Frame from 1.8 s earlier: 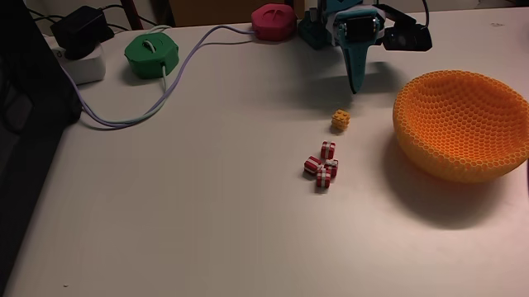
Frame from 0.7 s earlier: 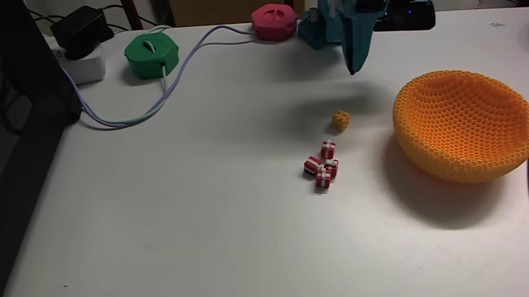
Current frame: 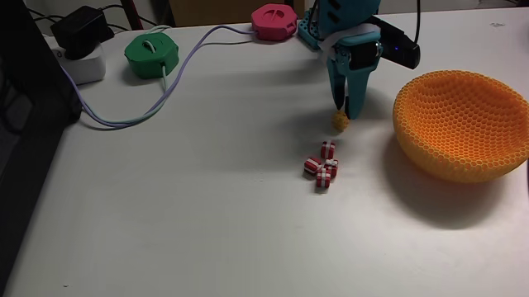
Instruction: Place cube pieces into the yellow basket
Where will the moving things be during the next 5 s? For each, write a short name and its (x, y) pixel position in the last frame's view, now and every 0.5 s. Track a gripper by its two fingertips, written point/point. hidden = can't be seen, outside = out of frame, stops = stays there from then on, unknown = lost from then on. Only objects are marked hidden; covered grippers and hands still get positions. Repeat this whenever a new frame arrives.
yellow cube: (341, 120) (334, 125) (305, 153) (275, 180) (269, 186) (269, 186) (268, 183) (258, 171) (234, 148) (214, 128) (210, 128)
teal gripper: (339, 110)/(350, 120) (332, 124)/(344, 136) (360, 103)/(371, 109) (387, 82)/(398, 83) (328, 123)/(339, 134) (288, 163)/(296, 181) (279, 177)/(284, 194) (281, 169)/(284, 182) (292, 145)/(297, 152) (297, 128)/(303, 133) (292, 136)/(306, 150)

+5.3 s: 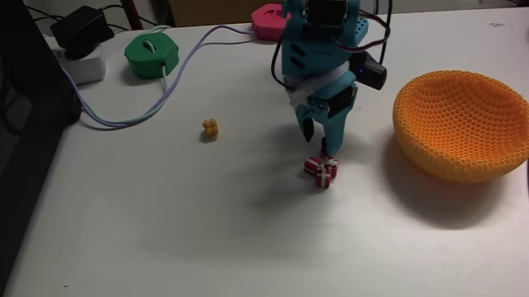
red and white cube: (312, 165) (312, 165) (314, 160) (315, 156) (337, 133) (393, 83) (468, 148) (453, 134) stops
red and white cube: (331, 167) (318, 179) (315, 178) stops
red and white cube: (323, 177) (313, 193) (312, 195) stops
teal gripper: (308, 141)/(329, 157) (303, 158)/(323, 172) (305, 158)/(322, 172) (307, 158)/(322, 172) (332, 137)/(344, 144) (386, 89)/(403, 92) (420, 84)/(451, 88) (314, 112)/(334, 126) (329, 131)/(349, 146) (326, 139)/(347, 153) (321, 148)/(334, 158)

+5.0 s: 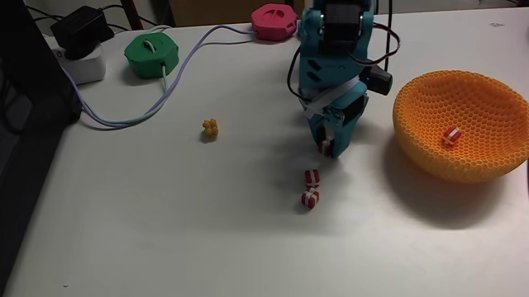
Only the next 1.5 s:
red and white cube: (327, 147) (337, 105) (434, 138) (452, 145)
teal gripper: (321, 148)/(334, 158) (331, 109)/(345, 116) (389, 97)/(417, 103) (322, 136)/(343, 148)

